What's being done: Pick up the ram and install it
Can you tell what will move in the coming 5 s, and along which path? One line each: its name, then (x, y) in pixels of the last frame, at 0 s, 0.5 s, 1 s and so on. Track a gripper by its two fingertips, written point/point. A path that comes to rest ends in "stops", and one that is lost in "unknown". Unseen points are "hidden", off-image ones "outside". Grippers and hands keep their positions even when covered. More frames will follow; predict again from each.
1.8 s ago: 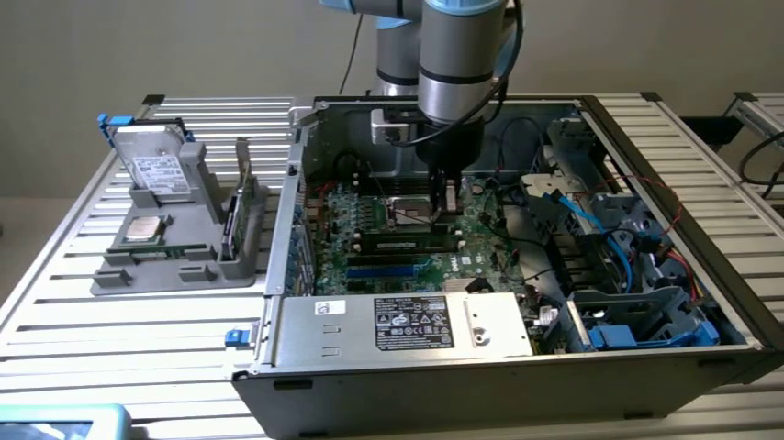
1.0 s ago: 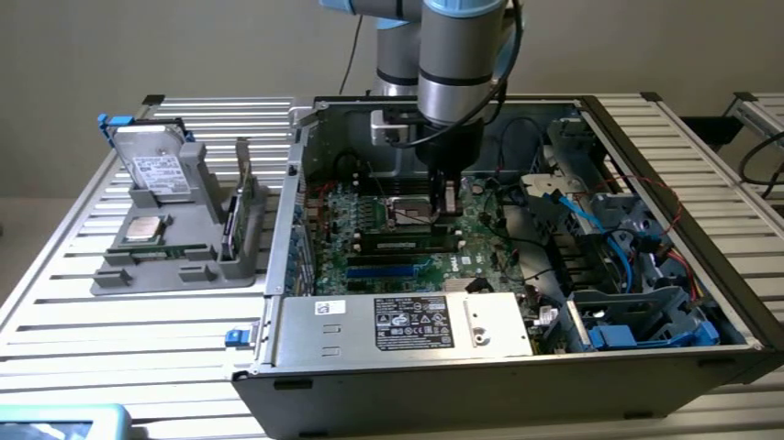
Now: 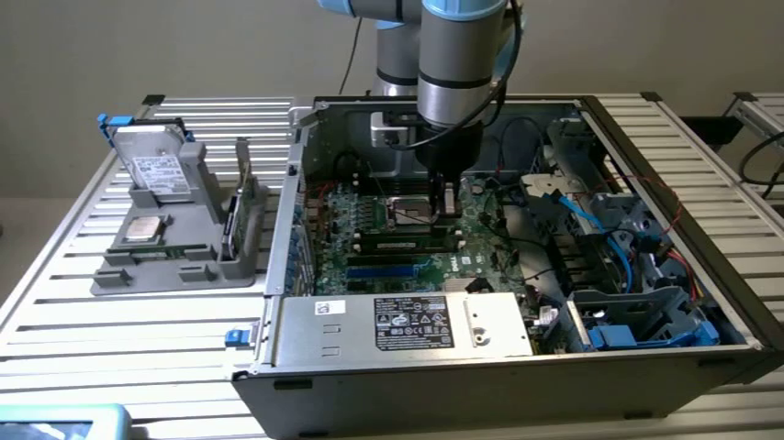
gripper: (437, 235)/(437, 235) (437, 236)/(437, 236) (437, 237)/(437, 237) (437, 233)/(437, 233) (432, 229)/(432, 230) (420, 230)/(420, 230) (409, 231)/(409, 231) (402, 233)/(402, 233) stops

